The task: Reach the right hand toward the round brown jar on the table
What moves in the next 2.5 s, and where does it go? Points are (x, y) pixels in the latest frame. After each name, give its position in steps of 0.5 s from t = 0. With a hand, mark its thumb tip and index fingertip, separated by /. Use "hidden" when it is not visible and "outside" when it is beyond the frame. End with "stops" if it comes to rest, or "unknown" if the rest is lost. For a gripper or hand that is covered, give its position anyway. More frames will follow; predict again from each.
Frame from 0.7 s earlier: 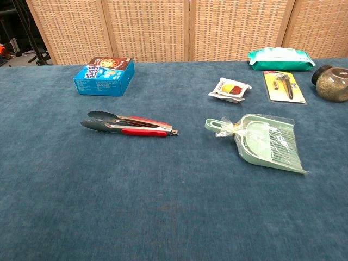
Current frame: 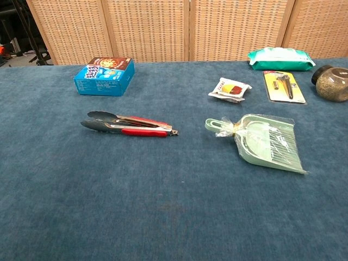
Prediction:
right robot hand: outside outside outside (324, 23)/(336, 51) (307, 41)/(320, 67) (301, 66)/(315, 88)

